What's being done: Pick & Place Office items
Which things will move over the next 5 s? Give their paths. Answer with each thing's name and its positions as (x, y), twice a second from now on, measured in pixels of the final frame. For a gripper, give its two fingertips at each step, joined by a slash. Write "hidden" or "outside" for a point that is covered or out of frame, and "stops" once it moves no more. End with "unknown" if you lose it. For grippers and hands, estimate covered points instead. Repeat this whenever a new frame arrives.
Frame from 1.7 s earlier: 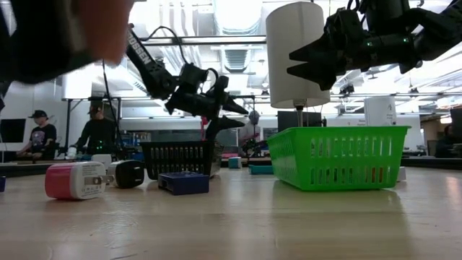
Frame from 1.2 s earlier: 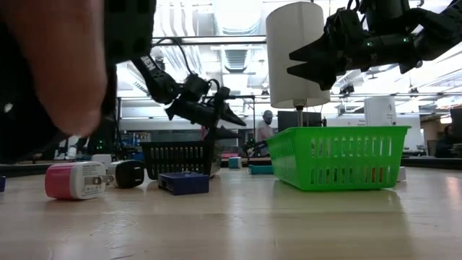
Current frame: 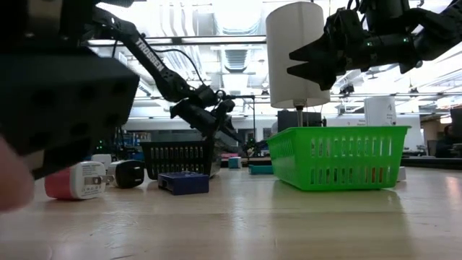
robot's left gripper: (236, 152)/(242, 142) (229, 147)/(236, 137) (232, 151)/(239, 141) (235, 157)/(242, 146) (228, 160)/(237, 149) (236, 145)/(243, 135) (234, 150)/(241, 140) (234, 145)/(240, 134) (235, 90)/(237, 80) (184, 66)/(184, 56) (171, 48)/(166, 38)

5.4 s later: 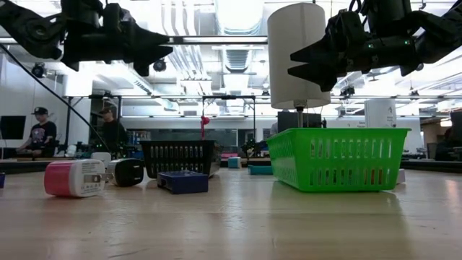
robot's right gripper: (288, 60)/(286, 73) (287, 57)/(286, 69) (287, 56)/(286, 70) (291, 89)/(297, 99) (304, 115)/(314, 121) (309, 133)/(318, 133) (301, 135)/(315, 131) (293, 143)/(308, 141) (288, 138)/(300, 138) (293, 149)/(303, 150) (294, 153)/(297, 153)

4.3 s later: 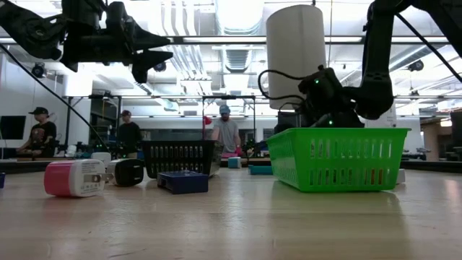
table lamp with white shade: (297, 87) (297, 87) (299, 87) (299, 87) (305, 84) (326, 83) (350, 81) (361, 81) (356, 82) (352, 80) (353, 78)
robot's right gripper: (292, 149)/(303, 149) (292, 152)/(298, 152) (295, 153)/(298, 153) (298, 152)/(300, 152) (306, 147)/(309, 147) (323, 150)/(325, 150) (344, 142)/(347, 142) (355, 149)/(357, 149) (354, 149)/(359, 149) (347, 151)/(357, 152) (347, 144)/(354, 145)

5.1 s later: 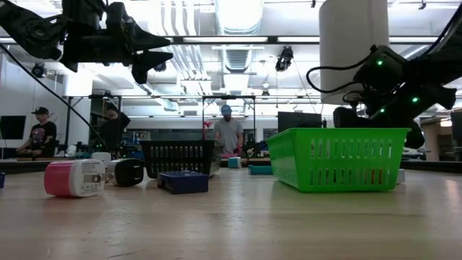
table lamp with white shade: (354, 78) (349, 77) (349, 76) (349, 74) (349, 73) (347, 72) (347, 69) (352, 68) (358, 69) stops
robot's right gripper: (350, 146)/(356, 147) (348, 148)/(355, 150) (345, 147)/(357, 150) (339, 141)/(354, 145) (344, 146)/(358, 146) (336, 141)/(351, 141) (338, 134)/(353, 134) (336, 123)/(350, 125) (344, 137)/(358, 141) (345, 143)/(357, 143) (348, 147)/(357, 141)

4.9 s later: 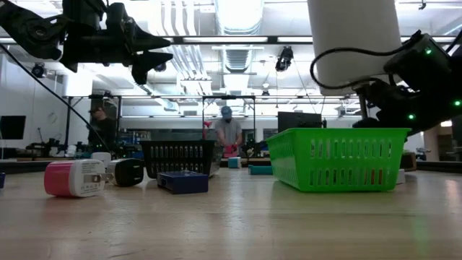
robot's right gripper: (348, 147)/(358, 142) (347, 150)/(353, 140) (345, 152)/(350, 142) (348, 150)/(353, 141) (347, 151)/(352, 141) (342, 140)/(351, 136) (350, 154)/(358, 149) (351, 156)/(362, 155) (363, 157)/(374, 157) (366, 158)/(376, 156) (369, 161)/(380, 159)

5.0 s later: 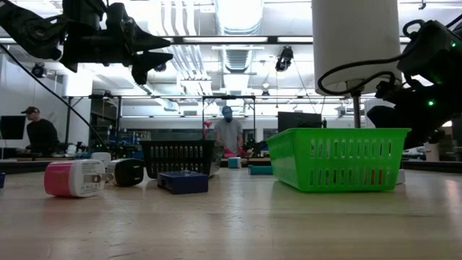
green plastic basket: (337, 160) (337, 160) (337, 160) (337, 160) (337, 160) (336, 160) (334, 160) (329, 160) (327, 160) (327, 160) (321, 160)
robot's right gripper: (369, 161)/(380, 159) (370, 160)/(380, 158) (378, 155)/(387, 154) (380, 150)/(387, 150) (377, 134)/(384, 139) (373, 170)/(387, 173) (374, 172)/(390, 173) (378, 171)/(395, 171) (390, 168)/(406, 168) (364, 148)/(381, 151) (351, 160)/(368, 163)

